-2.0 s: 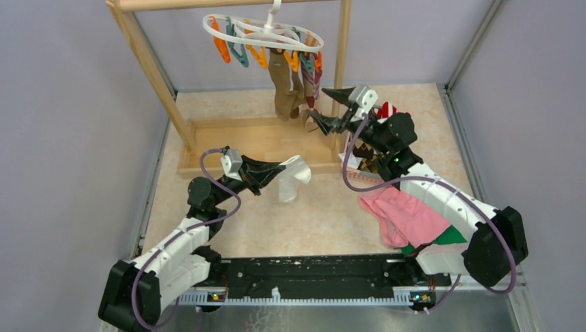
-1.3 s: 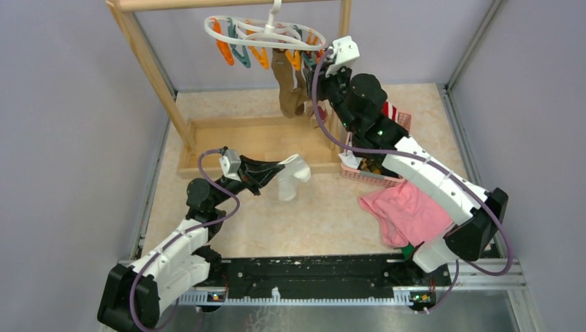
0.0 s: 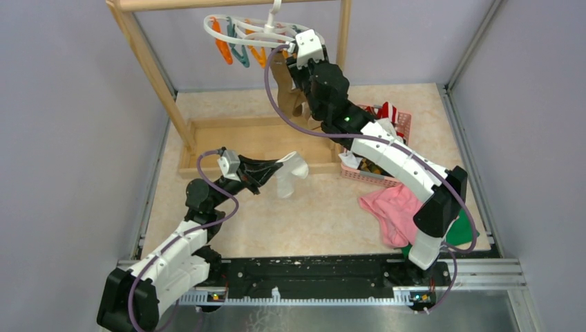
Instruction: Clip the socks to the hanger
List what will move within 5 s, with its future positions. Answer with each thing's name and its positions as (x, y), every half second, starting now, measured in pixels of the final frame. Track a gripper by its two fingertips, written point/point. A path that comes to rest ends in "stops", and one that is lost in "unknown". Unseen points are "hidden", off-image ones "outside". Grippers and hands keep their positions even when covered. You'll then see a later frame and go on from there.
white sock: (289, 172) (289, 172) (290, 157) (295, 125) (297, 113) (298, 107) (299, 101) stops
robot's left gripper: (282, 162)/(282, 162) (281, 162)/(281, 162) (281, 145)/(281, 145) (288, 108)/(288, 108) (290, 96)/(290, 96) (294, 90)/(294, 90) (297, 84)/(297, 84) (300, 83)/(300, 83) stops

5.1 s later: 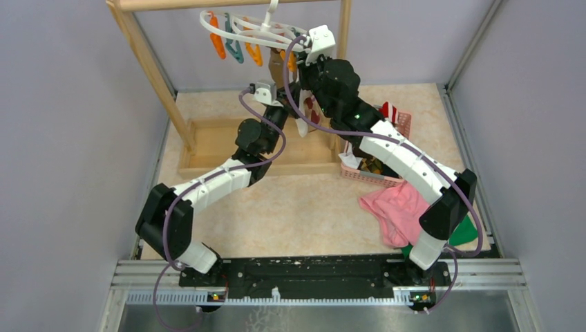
white sock: (389, 137) (389, 137) (389, 137) (389, 137) hidden (389, 137) (389, 137) (389, 137) (388, 135) (387, 126) (381, 115)
robot's left gripper: (300, 81)/(300, 81) (300, 79)/(300, 79) (301, 79)/(301, 79) (295, 80)/(305, 83) (280, 115)/(303, 129) (275, 155)/(296, 169) (282, 164)/(302, 176) (284, 165)/(304, 177) (285, 166)/(304, 178) (290, 167)/(308, 180) (293, 159)/(308, 170)
robot's right gripper: (298, 59)/(305, 57) (298, 59)/(305, 56) (296, 60)/(309, 55) (299, 68)/(317, 61) (308, 95)/(339, 78) (357, 115)/(385, 111) (381, 120)/(400, 125) (384, 132)/(396, 135) (389, 132)/(390, 132) (399, 115)/(399, 115) (390, 106)/(391, 106)

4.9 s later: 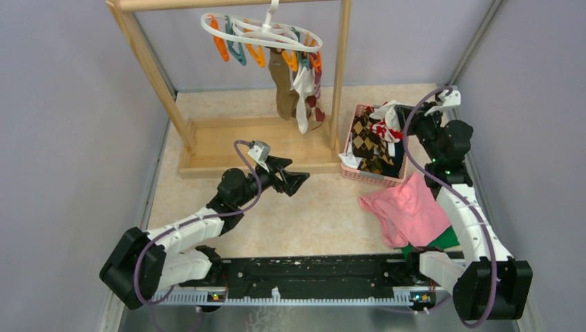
white sock: (387, 115) (357, 129) (330, 145) (325, 149) (324, 151) (323, 155) (322, 159) (320, 161) (318, 165) (313, 167) (304, 171)
robot's left gripper: (292, 160)/(308, 173) (306, 164)/(310, 164) (314, 179)/(312, 162) (312, 174)/(308, 157) (311, 170)/(306, 155) (309, 166)/(305, 153) (309, 162)/(307, 153) (295, 149)/(305, 159) (303, 159)/(311, 170) (310, 165)/(311, 167) (294, 160)/(294, 160)
robot's right gripper: (397, 105)/(397, 105) (350, 127)/(350, 126) (330, 138)/(330, 138) (330, 144)/(330, 144) (330, 144)/(330, 144) (330, 145)/(330, 145) (325, 150)/(325, 150) (323, 153)/(323, 153) (320, 158)/(320, 157) (314, 161)/(314, 160) (312, 166)/(318, 153)

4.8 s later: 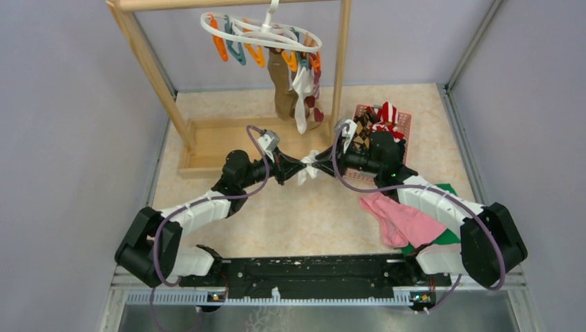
white sock: (309, 168) (294, 176) (294, 180) (294, 183) (295, 185) (294, 186) (297, 187) (298, 194) (293, 185) (295, 196) (294, 197)
robot's left gripper: (305, 163)/(305, 163) (290, 167)/(290, 167) (292, 172)/(292, 172) (289, 174)/(288, 171) (270, 163)/(280, 177) (283, 175)/(288, 185) (292, 176)/(296, 186) (297, 185)/(297, 185) (289, 176)/(289, 176) stops
robot's right gripper: (312, 163)/(315, 157) (303, 188)/(308, 164) (298, 178)/(301, 169) (301, 175)/(301, 175) (300, 169)/(300, 169) (299, 175)/(299, 175) (300, 174)/(300, 174) (299, 176)/(299, 175) (310, 175)/(316, 152) (301, 191)/(300, 177) (296, 191)/(296, 177)

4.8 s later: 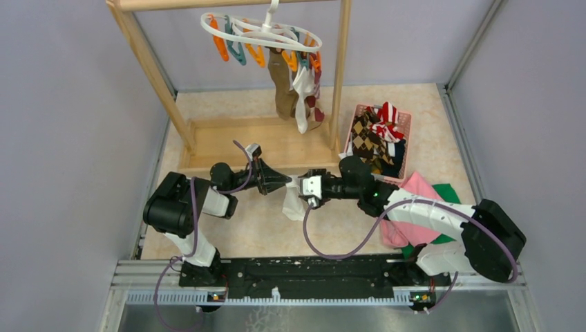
white sock: (294, 197) (294, 198) (296, 192) (288, 194) (287, 203) (287, 201) (284, 196) (285, 198) (281, 194) (277, 188) (277, 179)
robot's left gripper: (292, 178)/(292, 178) (292, 178)/(292, 178) (288, 177)/(286, 174) (274, 173)/(281, 195) (285, 176)/(291, 195) (292, 183)/(292, 183) (287, 177)/(287, 177) (289, 179)/(289, 179) (283, 177)/(283, 177) (277, 170)/(277, 170) (278, 158)/(278, 158)
robot's right gripper: (298, 195)/(298, 178) (295, 182)/(296, 180) (301, 179)/(301, 178) (296, 175)/(296, 174) (296, 185)/(295, 184) (296, 187)/(295, 183) (306, 197)/(306, 167) (298, 179)/(298, 174) (301, 181)/(305, 153) (298, 144)/(309, 116) (304, 142)/(314, 116)

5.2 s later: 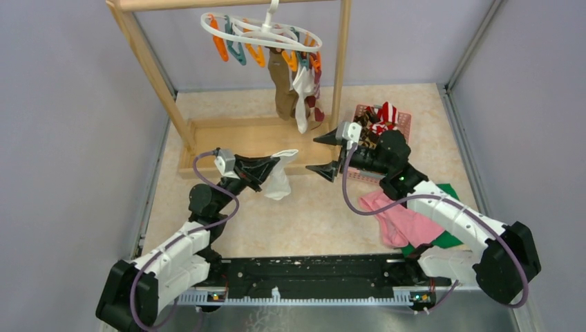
robot's right gripper: (306, 164)/(313, 139) (304, 161)/(311, 137) (283, 110)/(306, 84) (268, 72)/(304, 71) (277, 61)/(306, 61) (275, 61)/(300, 61) (279, 60)/(301, 59) (279, 54)/(304, 54) (281, 56)/(303, 56) (280, 58)/(299, 57) (284, 54)/(295, 53)

